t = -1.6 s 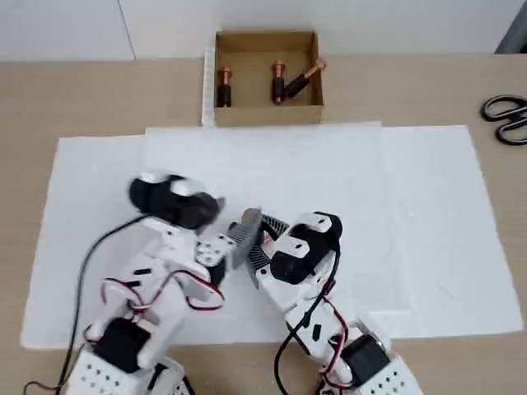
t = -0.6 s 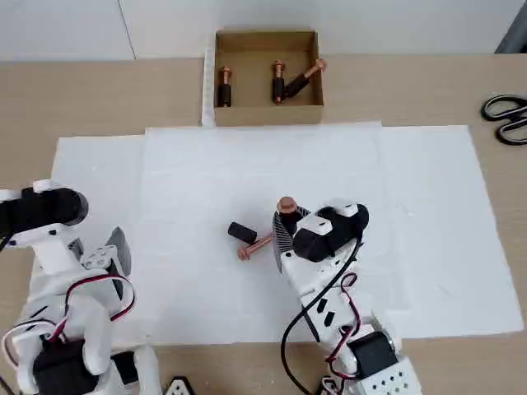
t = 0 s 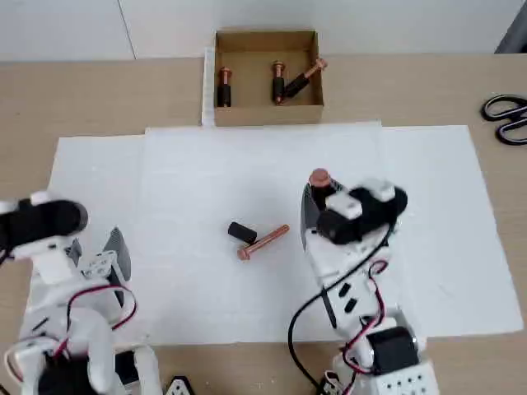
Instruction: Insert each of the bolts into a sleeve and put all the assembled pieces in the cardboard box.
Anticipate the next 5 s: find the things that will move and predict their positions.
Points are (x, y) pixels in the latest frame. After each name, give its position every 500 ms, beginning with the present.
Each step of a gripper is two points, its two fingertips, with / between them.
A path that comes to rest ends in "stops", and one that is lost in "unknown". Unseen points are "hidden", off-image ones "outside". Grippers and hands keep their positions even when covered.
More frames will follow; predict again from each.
copper bolt: (321, 193) hidden hidden hidden hidden (263, 86) hidden hidden (263, 86) hidden hidden
right gripper: (309, 187)/(330, 181) (290, 148)/(309, 143) (270, 109)/(288, 105) (251, 71)/(267, 67) (249, 74)/(272, 70) (250, 70)/(280, 66) (259, 76)/(292, 71) (269, 100)/(304, 93) (264, 145)/(297, 134) (251, 194)/(281, 179) (240, 215)/(268, 198)

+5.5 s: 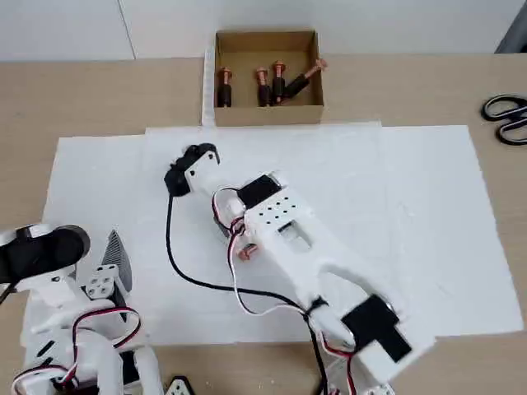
black sleeve: hidden hidden hidden hidden hidden (321, 207) (321, 207) (321, 207) (326, 199) (337, 179) (368, 173)
left gripper: (71, 242)/(114, 230) (71, 242)/(114, 230) (71, 242)/(114, 230) (71, 242)/(114, 230) (71, 242)/(114, 230) (71, 242)/(114, 230) (71, 242)/(114, 230) (71, 242)/(114, 230) (71, 240)/(114, 228) (72, 234)/(115, 224) (142, 208)/(176, 214)
right gripper: (230, 235)/(256, 216) (233, 239)/(253, 223) (236, 239)/(249, 225) (264, 228)/(278, 218) (291, 216)/(306, 210) (313, 207)/(329, 203) (313, 207)/(329, 204) (313, 207)/(329, 204) (317, 198)/(334, 196) (329, 176)/(346, 174) (359, 169)/(378, 171)

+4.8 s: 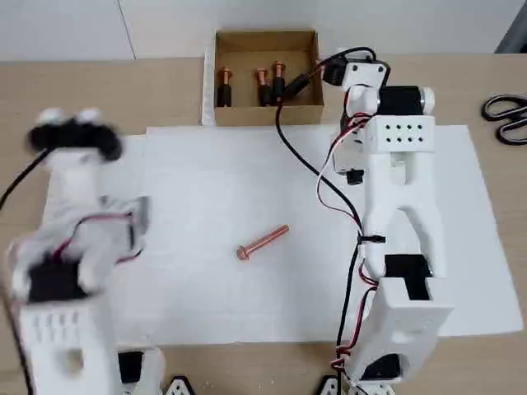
copper bolt: (263, 243) (263, 243) (262, 233) (261, 218) (261, 202) (252, 194) (239, 192) (239, 188) (240, 184) stops
black sleeve: (355, 172) (388, 175) (402, 176) (402, 176) (402, 176) (402, 176) (402, 176) (402, 176) (402, 176) (402, 176) (391, 174)
left gripper: (104, 198)/(147, 197) (200, 223)/(221, 240) (239, 225)/(249, 246) (241, 212)/(247, 229) (242, 199)/(245, 212) (235, 191)/(236, 202) (223, 186)/(222, 198) (222, 179)/(220, 193) (224, 171)/(221, 189) (207, 134)/(233, 140) (211, 163)/(232, 154)
right gripper: (346, 169)/(364, 170) (380, 170)/(398, 173) (394, 171)/(412, 174) (394, 171)/(412, 174) (394, 171)/(412, 174) (394, 171)/(412, 174) (394, 171)/(412, 174) (394, 171)/(412, 174) (394, 171)/(412, 174) (394, 171)/(412, 174) (382, 170)/(400, 173)

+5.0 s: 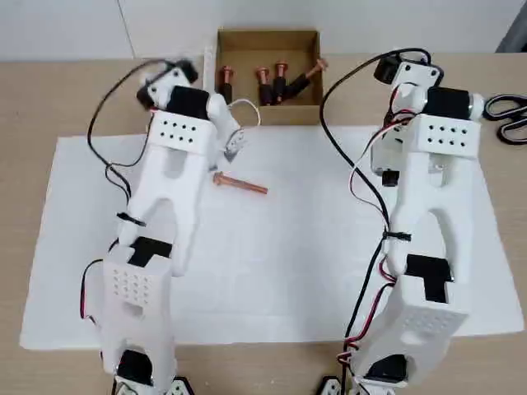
copper bolt: (240, 184) (240, 184) (240, 184) (240, 184) (238, 187) (233, 197) (226, 180) (212, 197) (210, 197) (206, 196) (206, 196)
left gripper: (211, 163)/(232, 154) (214, 186)/(233, 170) (218, 191)/(236, 173) (221, 196)/(241, 175) (224, 201)/(240, 182) (224, 198)/(233, 190) (221, 172)/(232, 174) (208, 193)/(221, 197) (205, 188)/(221, 192) (202, 186)/(215, 190) (202, 187)/(214, 191)

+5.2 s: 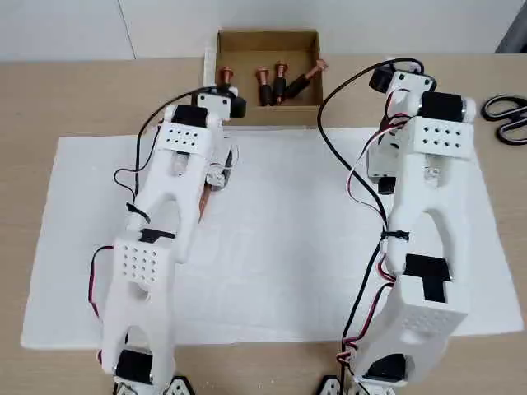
copper bolt: (206, 196) (206, 196) (205, 187) (192, 172) (173, 191) (160, 195) (160, 192) (163, 188) (172, 174) (219, 153) (226, 164)
black sleeve: (386, 182) (386, 182) (386, 182) hidden (403, 159) (387, 177) (349, 183) (307, 194) (274, 216) (267, 221) (263, 224)
left gripper: (202, 187)/(214, 191) (202, 187)/(214, 191) (201, 179)/(213, 183) (188, 161)/(201, 164) (169, 175)/(182, 177) (154, 180)/(168, 181) (153, 179)/(167, 179) (155, 175)/(169, 175) (165, 161)/(180, 161) (210, 138)/(226, 140) (216, 149)/(232, 151)
right gripper: (377, 179)/(395, 181) (377, 179)/(395, 181) (377, 179)/(395, 181) (383, 154)/(402, 156) (389, 152)/(412, 152) (375, 179)/(397, 176) (337, 182)/(358, 177) (295, 193)/(315, 184) (263, 216)/(280, 204) (255, 221)/(273, 208) (252, 224)/(268, 211)

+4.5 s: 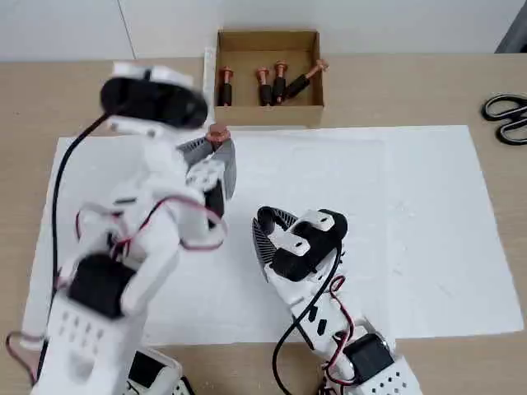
copper bolt: (219, 153) (226, 164) (232, 175) (239, 186) (239, 186) (238, 184) (238, 183) (238, 183) (241, 185) (243, 189) (245, 194)
black sleeve: (267, 221) (263, 224) (259, 227) (254, 230) stops
left gripper: (210, 138)/(226, 140) (216, 149)/(232, 151) (223, 161)/(239, 163) (229, 172)/(245, 174) (229, 172)/(245, 174) (228, 170)/(245, 172) (228, 169)/(245, 171) (228, 169)/(245, 171) (231, 171)/(247, 174) (234, 176)/(250, 178) (235, 181)/(251, 184)
right gripper: (255, 221)/(273, 208) (252, 224)/(268, 211) (248, 228)/(264, 214) (245, 231)/(259, 217) stops

